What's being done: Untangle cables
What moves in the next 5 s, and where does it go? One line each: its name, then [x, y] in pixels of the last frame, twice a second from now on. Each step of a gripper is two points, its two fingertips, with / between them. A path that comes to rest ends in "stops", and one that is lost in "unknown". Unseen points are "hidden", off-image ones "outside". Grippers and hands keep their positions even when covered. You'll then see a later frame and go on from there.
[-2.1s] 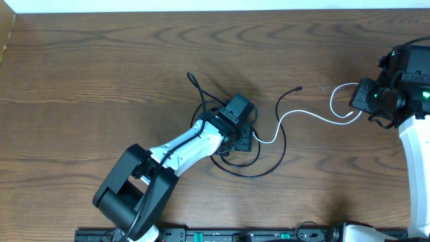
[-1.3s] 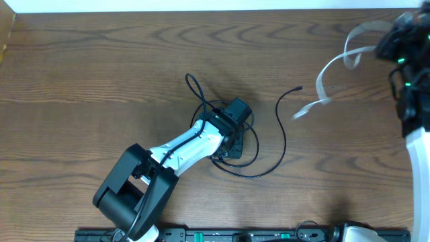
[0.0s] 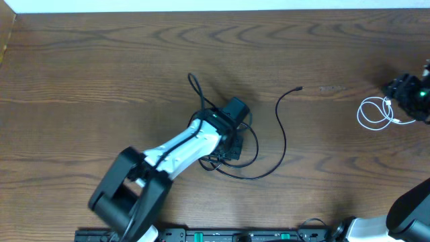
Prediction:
thick black USB cable: [247, 145] [247, 143] [246, 143] [245, 143] [245, 145] [244, 149] [242, 155] [241, 156] [240, 154] [240, 154] [248, 162]
thin black cable: [214, 140] [211, 135] [207, 129] [200, 124] [194, 122] [192, 132] [190, 141] [189, 141] [188, 137] [193, 134] [229, 141]
robot's left gripper: [228, 154]/[229, 154] [209, 113]/[210, 113] [191, 99]/[192, 99] [176, 82]/[177, 82] [166, 77]/[166, 76] [166, 74]/[167, 74] [166, 74]/[167, 74] [167, 77]/[167, 77] [165, 67]/[165, 67] [160, 65]/[162, 62] [150, 105]/[160, 93]
robot's right gripper: [384, 86]/[401, 101] [301, 101]/[321, 104] [246, 127]/[262, 123] [214, 148]/[225, 143] [199, 161]/[209, 152] [190, 170]/[196, 161] [184, 177]/[185, 169] [186, 152]/[187, 146] [158, 149]/[165, 133] [166, 138]/[166, 138] [199, 94]/[199, 94]

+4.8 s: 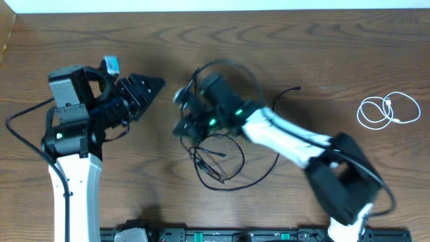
thick black USB cable: [240, 155] [257, 169] [292, 175] [309, 166] [319, 161] stops
thin black cable: [200, 134] [262, 147] [296, 134] [310, 109] [319, 93] [320, 91] [307, 95] [284, 114] [279, 119] [280, 120] [283, 111]
robot's left gripper: [153, 94]/[162, 83] [149, 107]/[159, 95] [149, 108]/[159, 96] [149, 108]/[159, 96] [149, 109]/[160, 97] [149, 110]/[160, 98] [150, 110]/[160, 98] [169, 69]/[175, 62] [213, 62]/[218, 52] [226, 51]/[228, 42] [227, 47]/[228, 47]
robot's right gripper: [176, 127]/[176, 127] [246, 142]/[246, 142] [302, 139]/[302, 139] [337, 51]/[337, 51] [341, 48]/[341, 48] [341, 37]/[341, 37] [285, 68]/[285, 68] [255, 97]/[255, 97] [252, 102]/[252, 102] [255, 103]/[255, 103] [263, 94]/[263, 94]

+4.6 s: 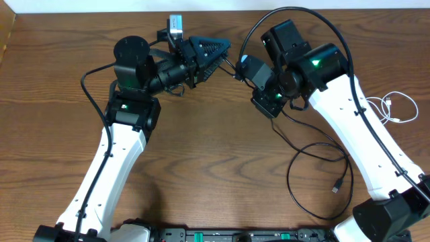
thin black cable: [281, 120] [283, 109] [286, 97] [312, 81] [372, 58] [412, 98] [418, 132] [410, 134] [404, 134] [399, 134] [394, 134]
robot's left gripper: [227, 49]/[228, 44] [227, 48]/[228, 47] [226, 79]/[226, 78] [195, 114]/[211, 103] [180, 127]/[197, 118] [179, 129]/[197, 120] stops
robot's right gripper: [257, 102]/[257, 102] [264, 91]/[265, 91] [272, 68]/[272, 68] outside outside outside outside outside [418, 105]/outside [394, 130]/[402, 139] [386, 130]/[386, 130]

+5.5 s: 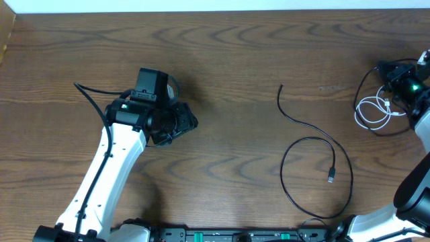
thick black USB cable: [316, 159] [316, 159] [316, 159] [316, 159] [316, 159] [316, 159] [291, 134] [342, 84] [383, 66] [386, 79] [378, 87]
robot's left gripper: [179, 131]/[196, 122] [179, 131]/[196, 122] [167, 135]/[186, 126] [157, 138]/[177, 130] stops
robot's right gripper: [380, 62]/[380, 62] [358, 103]/[365, 116] [341, 117]/[353, 128] [299, 153]/[316, 155] [273, 179]/[288, 176] [277, 187]/[280, 186] [254, 121]/[254, 121] [338, 26]/[338, 26] outside outside [398, 71]/[429, 86]

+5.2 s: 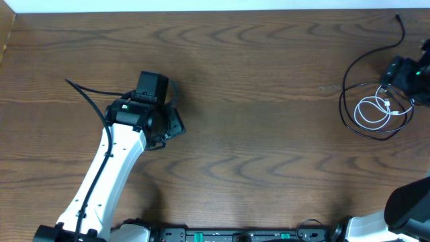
robot's left gripper: [159, 134]/[179, 126] [168, 119]/[189, 116] [151, 145]/[173, 140] [140, 155]/[173, 148] [134, 157]/[168, 151] stops
robot's right gripper: [379, 79]/[410, 94] [310, 96]/[343, 97] [302, 140]/[334, 144] [306, 134]/[342, 133] [313, 149]/[351, 148] [314, 160]/[351, 160] [342, 132]/[384, 135] [335, 126]/[375, 125] [321, 134]/[359, 133] stops

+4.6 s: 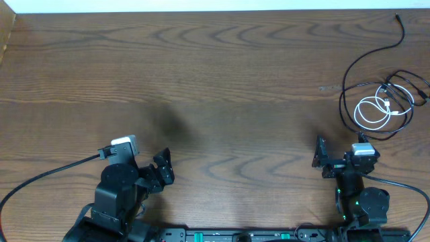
robot's left gripper: [134, 157]/[168, 151] [134, 157]/[168, 151] [134, 157]/[168, 151] [134, 160]/[167, 153] [108, 153]/[144, 144] [107, 137]/[142, 131] [114, 133]/[149, 130] [123, 137]/[157, 136] stops

